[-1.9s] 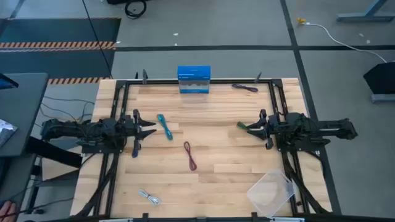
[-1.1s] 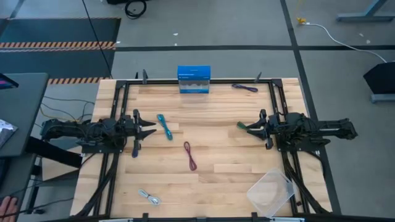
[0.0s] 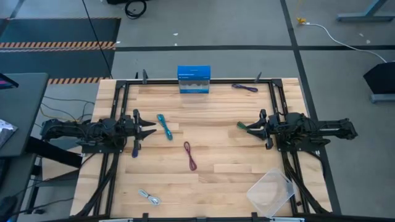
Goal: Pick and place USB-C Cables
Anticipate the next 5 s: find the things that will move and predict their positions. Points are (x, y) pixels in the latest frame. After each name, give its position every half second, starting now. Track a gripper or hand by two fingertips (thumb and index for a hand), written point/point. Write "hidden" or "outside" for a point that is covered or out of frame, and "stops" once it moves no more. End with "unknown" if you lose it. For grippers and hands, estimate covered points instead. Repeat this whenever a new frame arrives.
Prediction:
green coiled cable: (251, 131) (251, 131) (251, 131) (251, 131) (251, 131) (251, 131) (251, 131) (251, 131) (252, 131) (255, 135) (253, 147)
robot's left gripper: (156, 124)/(156, 130) (156, 124)/(156, 130) (156, 124)/(156, 129) (152, 118)/(152, 124) (151, 113)/(152, 118) (153, 114)/(154, 120) (158, 117)/(160, 125) (159, 122)/(160, 129) stops
robot's right gripper: (246, 131)/(246, 127) (246, 131)/(246, 127) (246, 131)/(246, 127) (250, 125)/(249, 121) (249, 116)/(249, 112) (243, 121)/(244, 116) (249, 132)/(252, 123) (249, 133)/(252, 126) (251, 133)/(253, 128) (253, 133)/(253, 133) (251, 161)/(251, 160)

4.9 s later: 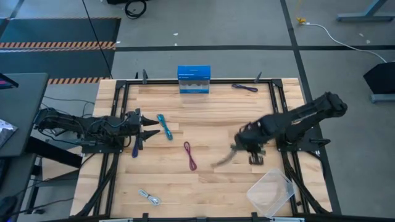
green coiled cable: (253, 147) hidden hidden hidden (269, 196) stops
hand on the right: outside outside outside outside outside outside outside outside (264, 221)/(275, 211) (266, 216)/(278, 201) (268, 215)/(281, 197)
robot's right gripper: (249, 153)/(249, 152) (265, 185)/(265, 184) (275, 193)/(274, 193) (277, 195)/(276, 195) (278, 195)/(273, 189) (258, 175)/(254, 168) (229, 129)/(229, 122) (228, 99)/(230, 93) (234, 84)/(236, 79) (240, 88)/(241, 82) (243, 87)/(245, 82)

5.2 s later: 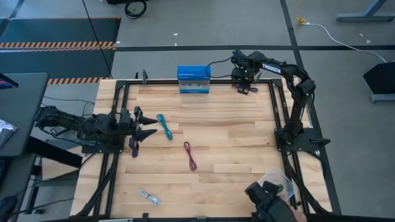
hand on the right: (269, 215)/(281, 197) (267, 215)/(280, 199) (257, 215)/(271, 197) (251, 216)/(264, 194) (251, 216)/(263, 196) (252, 218)/(264, 200) (256, 218)/(269, 202) (261, 219)/(274, 203) (268, 220)/(280, 203) (264, 221)/(274, 207) (265, 221)/(276, 208)
robot's right gripper: (244, 88)/(246, 83) (246, 90)/(248, 86) (236, 85)/(238, 80) (234, 86)/(236, 82) (236, 88)/(239, 83) (238, 87)/(241, 82) (239, 88)/(242, 84) (237, 82)/(240, 77) (248, 90)/(249, 84) (242, 94)/(243, 89) (243, 96)/(244, 92)

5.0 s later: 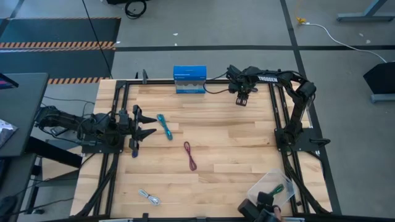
green coiled cable: (269, 195) (269, 194) (269, 192) (269, 190) (269, 190) (269, 190) (268, 188) stops
clear plastic container: (271, 193) (270, 191) (270, 188) (270, 186) (270, 186) (269, 186) (269, 184) stops
hand on the right: (265, 221)/(276, 208) (259, 221)/(270, 209) (253, 221)/(263, 210) (248, 221)/(257, 212) outside outside outside outside outside outside outside
robot's right gripper: (243, 96)/(244, 92) (231, 102)/(233, 98) (228, 98)/(230, 94) (223, 100)/(224, 97) (244, 112)/(245, 108) (256, 100)/(258, 96) (251, 95)/(253, 91) (252, 95)/(253, 92) (249, 95)/(250, 95) (252, 93)/(254, 91) (253, 91)/(253, 91)

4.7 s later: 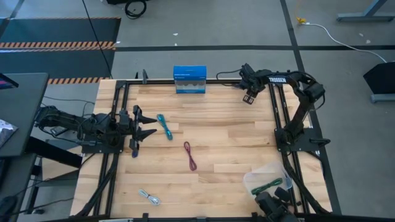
dark purple coiled cable: (245, 88) (245, 87) (245, 87) (245, 87) (244, 86) (243, 90) (245, 126) (245, 146) (246, 147) (246, 147) hidden
robot's right gripper: (253, 93)/(255, 90) (252, 91)/(252, 91) (245, 93)/(245, 93) (251, 91)/(254, 88) (252, 87)/(253, 87) (249, 92)/(249, 92) (248, 119)/(248, 119) (252, 135)/(253, 134) (246, 147)/(246, 142) (242, 150)/(242, 146) (245, 148)/(245, 147)

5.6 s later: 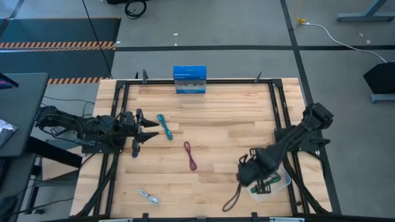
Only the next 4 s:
robot's left gripper: (159, 125)/(159, 133) (159, 129)/(158, 138) (158, 135)/(156, 144) (158, 138)/(157, 146) (153, 131)/(156, 136) (142, 136)/(147, 139) (133, 135)/(140, 139) (137, 138)/(142, 141) (140, 141)/(141, 141)
robot's right gripper: (259, 175)/(259, 175) (265, 185)/(265, 183) (262, 184)/(261, 176) (254, 185)/(254, 177) (232, 182)/(231, 174) (221, 171)/(221, 163) (221, 174)/(220, 166) (223, 178)/(222, 170) (223, 178)/(222, 170)

